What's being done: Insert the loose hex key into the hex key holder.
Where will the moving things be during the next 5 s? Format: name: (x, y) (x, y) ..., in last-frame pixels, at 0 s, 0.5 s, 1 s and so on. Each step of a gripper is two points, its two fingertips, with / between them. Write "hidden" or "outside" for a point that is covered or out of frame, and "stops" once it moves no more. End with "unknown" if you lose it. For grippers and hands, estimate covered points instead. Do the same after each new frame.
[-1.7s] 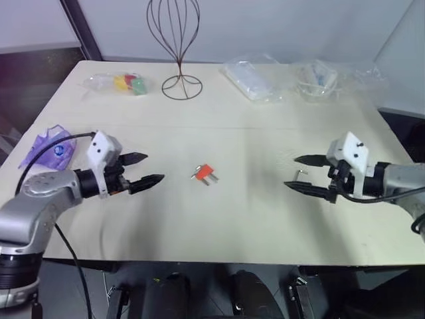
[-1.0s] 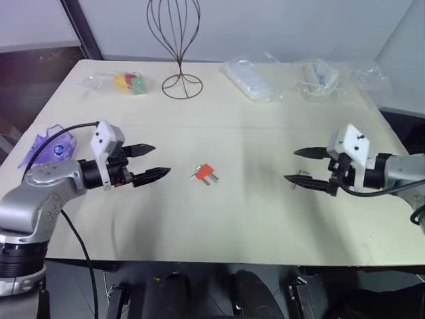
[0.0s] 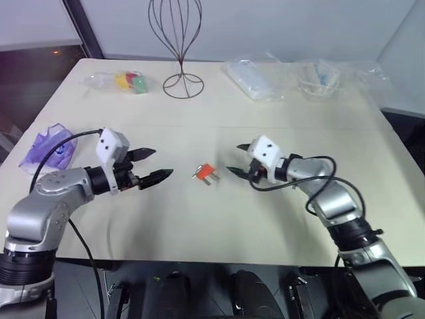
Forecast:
orange hex key holder with keys: (205, 173) (199, 175) (192, 178) (188, 179) (186, 176) (198, 149) (205, 140) (205, 143) stops
left gripper: (157, 151)/(174, 170) (155, 152)/(173, 171) (153, 152)/(172, 172) (152, 153)/(171, 172) (152, 154)/(171, 173) (164, 140)/(181, 161) (190, 133)/(202, 156) (204, 134)/(212, 153) (209, 137)/(213, 147) (209, 138)/(212, 144) (207, 139)/(210, 144)
right gripper: (236, 146)/(226, 167) (222, 153)/(213, 173) (208, 161)/(200, 180) (198, 166)/(191, 186) (193, 168)/(190, 181) (204, 142)/(204, 153) (211, 131)/(213, 144) (210, 133)/(213, 146) (213, 134)/(215, 147) (218, 129)/(220, 154) (236, 136)/(237, 160)

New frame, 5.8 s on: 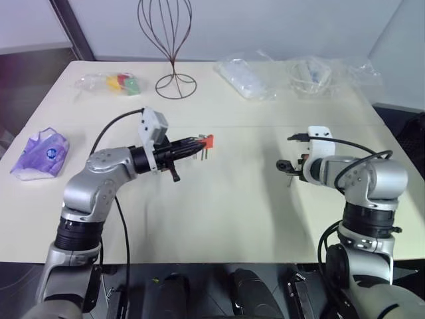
orange hex key holder with keys: (204, 144) (204, 144) (204, 144) (204, 144) (204, 141) (203, 135) (202, 130) stops
silver L-shaped hex key: (294, 177) (294, 177) (294, 177) (291, 175) (255, 121) (203, 96) (211, 100) (213, 100) (211, 99) (207, 96) (205, 98)
left gripper: (203, 140)/(206, 145) (203, 140)/(206, 145) (203, 139)/(206, 144) (203, 139)/(206, 144) (203, 136)/(207, 142) (202, 130)/(205, 136) (201, 125)/(204, 130) (202, 125)/(205, 130) stops
right gripper: (279, 163)/(277, 166) (274, 167)/(271, 170) (275, 171)/(272, 175) (288, 171)/(286, 175) (254, 122)/(252, 124) (202, 97)/(199, 100) (210, 101)/(207, 104) (213, 101)/(210, 104) (211, 100)/(208, 104) (207, 96)/(204, 100) (205, 98)/(202, 102)

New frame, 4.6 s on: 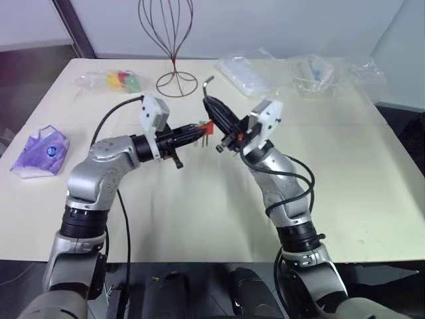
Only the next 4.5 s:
orange hex key holder with keys: (205, 131) (205, 132) (205, 132) (206, 131) (207, 132) (212, 136) (216, 140) (230, 158) (224, 173) (224, 175)
silver L-shaped hex key: (207, 95) (205, 98) (207, 99) (208, 99) (213, 108) (218, 122) (223, 135) (237, 158) (230, 172) (230, 173)
left gripper: (204, 126)/(207, 131) (204, 126)/(207, 132) (205, 126)/(208, 131) (205, 125)/(208, 130) (207, 127)/(210, 132) (211, 131)/(214, 135) (215, 135)/(218, 139) (229, 153)/(232, 156) (216, 162)/(221, 167) (179, 144)/(196, 158)
right gripper: (207, 96)/(203, 100) (205, 99)/(201, 102) (206, 100)/(203, 103) (208, 100)/(205, 104) (220, 108)/(213, 113) (244, 121)/(229, 130) (268, 134)/(245, 146) (283, 140)/(257, 152) (282, 145)/(257, 159) (278, 158)/(258, 176)

